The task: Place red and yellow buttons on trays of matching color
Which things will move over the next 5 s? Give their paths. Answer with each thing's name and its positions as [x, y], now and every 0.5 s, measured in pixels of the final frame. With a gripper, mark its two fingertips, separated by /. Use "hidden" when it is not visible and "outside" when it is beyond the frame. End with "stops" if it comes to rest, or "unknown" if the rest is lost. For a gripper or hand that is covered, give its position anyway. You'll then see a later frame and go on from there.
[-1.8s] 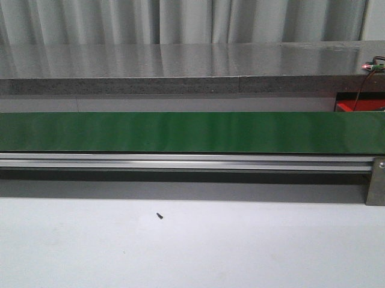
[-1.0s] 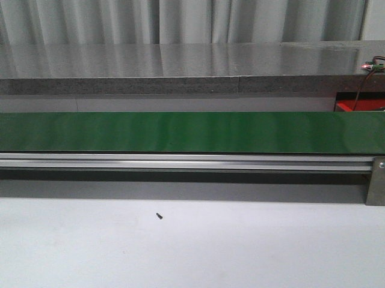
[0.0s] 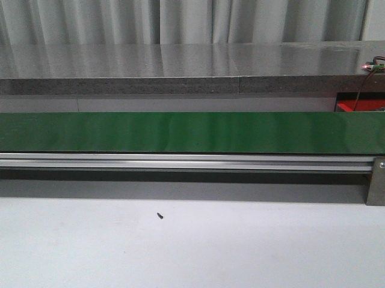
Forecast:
red push button: hidden hidden hidden hidden hidden [0, 136] [1, 132] [3, 128] [4, 124] [7, 120] [11, 117]

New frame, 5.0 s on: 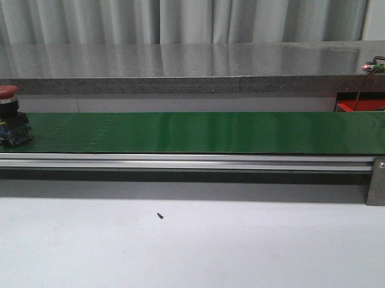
red push button: [11, 117] [19, 116] [28, 116] [37, 116] [46, 116] [56, 116] [66, 116] [76, 116] [86, 116] [95, 116] [103, 116]

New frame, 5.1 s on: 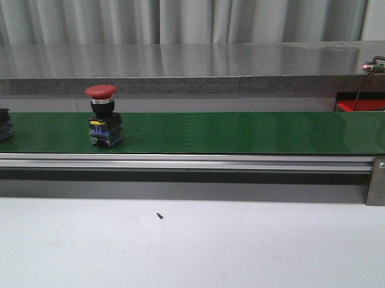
red push button: [104, 116] [111, 116] [119, 116] [127, 116] [135, 116] [144, 116] [154, 116] [162, 115] [166, 98] [222, 61] [353, 54]
yellow push button: [4, 124] [5, 118] [8, 115] [13, 114] [19, 113] [27, 113] [36, 113] [45, 113] [54, 113] [64, 113] [73, 113]
robot's right gripper: outside outside outside outside [247, 49]/[281, 45] [177, 77]/[208, 71] [152, 97]/[184, 90] [158, 95]/[177, 91] [157, 90]/[177, 86] [220, 38]/[240, 37] [354, 32]/[376, 33]

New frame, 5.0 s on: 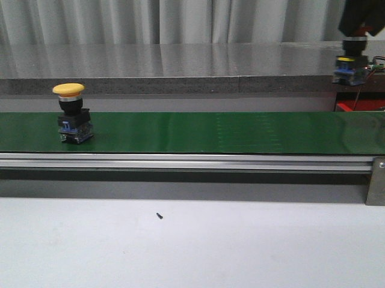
yellow push button: [73, 113] [82, 113] [92, 113] [101, 113] [109, 113] [117, 113] [125, 113] [138, 113] [153, 113] [168, 113] [183, 113]
robot's right gripper: [354, 32]/[376, 33] outside outside outside outside outside [373, 17]/outside [287, 23]/[317, 21] [230, 62]/[256, 55] [192, 97]/[218, 89] [184, 110]/[211, 102]

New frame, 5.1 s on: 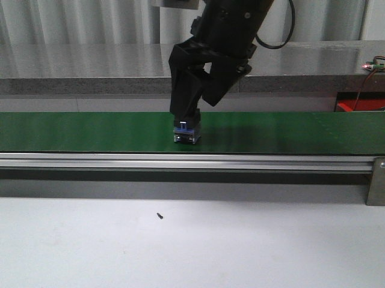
yellow push button: [186, 113] [211, 103] [258, 85] hidden hidden hidden hidden hidden hidden hidden hidden
robot's right gripper: [185, 113]/[211, 105] [190, 114]/[205, 109] [251, 85]/[268, 83] outside outside outside outside outside outside outside outside

